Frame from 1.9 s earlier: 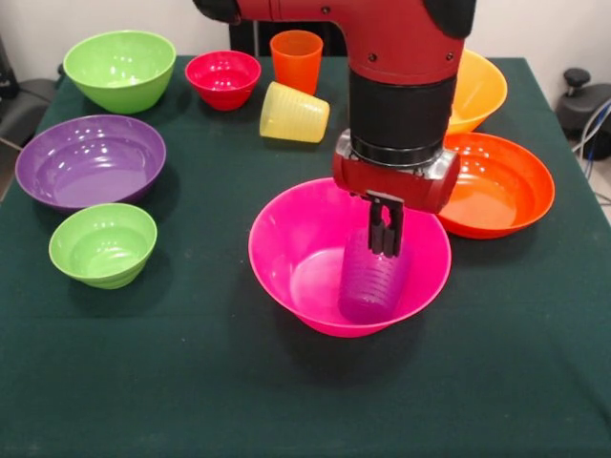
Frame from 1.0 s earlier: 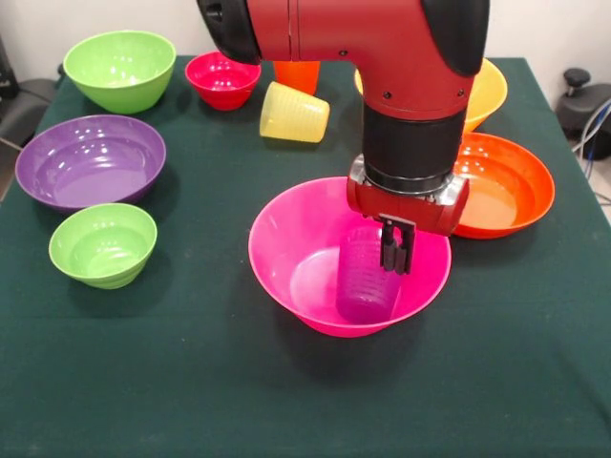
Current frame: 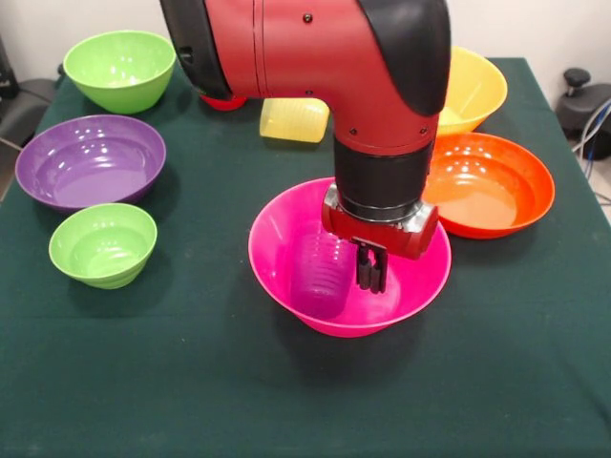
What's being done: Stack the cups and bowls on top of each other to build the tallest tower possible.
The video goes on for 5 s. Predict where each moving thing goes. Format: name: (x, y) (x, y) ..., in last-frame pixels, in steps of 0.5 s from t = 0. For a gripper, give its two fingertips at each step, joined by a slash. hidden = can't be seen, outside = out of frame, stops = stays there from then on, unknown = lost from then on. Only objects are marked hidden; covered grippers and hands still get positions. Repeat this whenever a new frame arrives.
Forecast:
purple plastic cup: (323, 270) (323, 270) (331, 271) (353, 273) (369, 275) stops
black two-finger gripper: (364, 288)/(378, 291) (355, 268)/(370, 271) (335, 243)/(350, 247) (275, 213)/(291, 218) (199, 203)/(216, 207) (167, 207)/(184, 210) (178, 199)/(195, 203) (185, 186)/(201, 190) (164, 159)/(178, 163) (118, 133)/(131, 137) (109, 129)/(124, 132)

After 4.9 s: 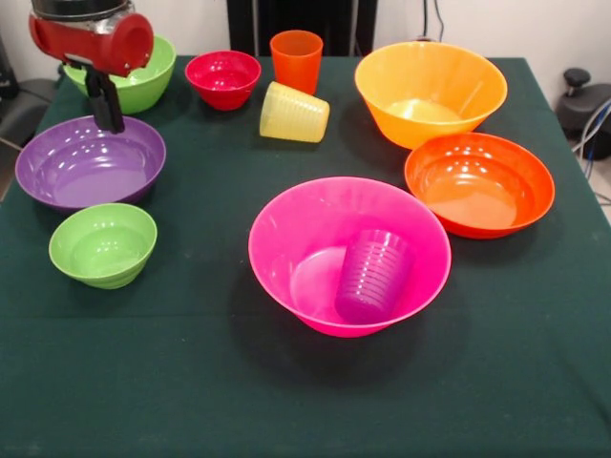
black two-finger gripper: (103, 129)/(117, 133) (134, 128)/(148, 132) (150, 121)/(164, 125) (140, 108)/(154, 111) (134, 91)/(147, 94) (139, 81)/(153, 84) (122, 75)/(135, 78) (101, 72)/(113, 75) (83, 69)/(113, 78) (78, 70)/(120, 82) (96, 78)/(139, 91)

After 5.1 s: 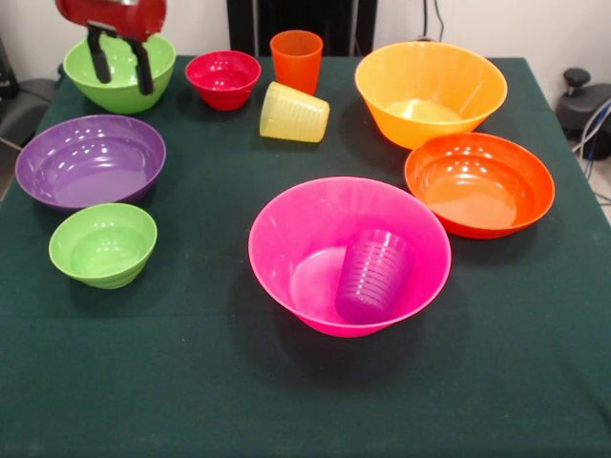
black two-finger gripper: (104, 81)/(147, 94) (145, 90)/(188, 102) (131, 83)/(169, 98) (113, 73)/(147, 91) (121, 63)/(150, 84) (125, 59)/(150, 82) (120, 72)/(141, 96) (123, 87)/(144, 113) (129, 94)/(149, 120) (112, 80)/(132, 106) (95, 51)/(114, 76)

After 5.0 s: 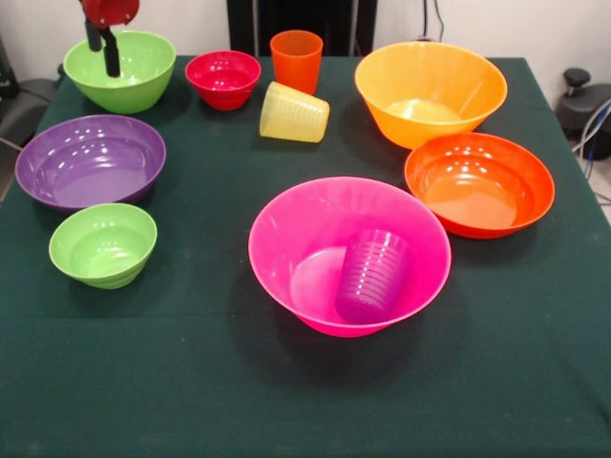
black two-finger gripper: (95, 51)/(114, 76) (104, 39)/(122, 65) (114, 38)/(132, 64) (116, 51)/(134, 76) (126, 63)/(143, 88) (133, 69)/(151, 94) (141, 74)/(158, 99) (151, 81)/(168, 104) (146, 82)/(162, 105) (136, 80)/(151, 103) (131, 81)/(146, 105)

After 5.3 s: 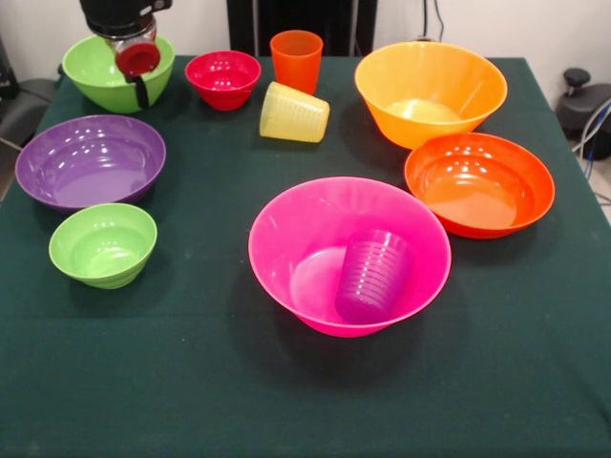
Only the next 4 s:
large green bowl: (118, 71) (118, 71) (120, 72) (120, 73) (116, 74) (107, 75) (99, 66) (100, 61) (102, 73)
black two-finger gripper: (130, 83)/(144, 107) (137, 88)/(152, 112) (144, 95)/(152, 108) (143, 98)/(146, 104) (136, 96)/(139, 102) (123, 90)/(125, 96) (117, 78)/(120, 84) (122, 71)/(125, 76) (126, 80)/(129, 86)

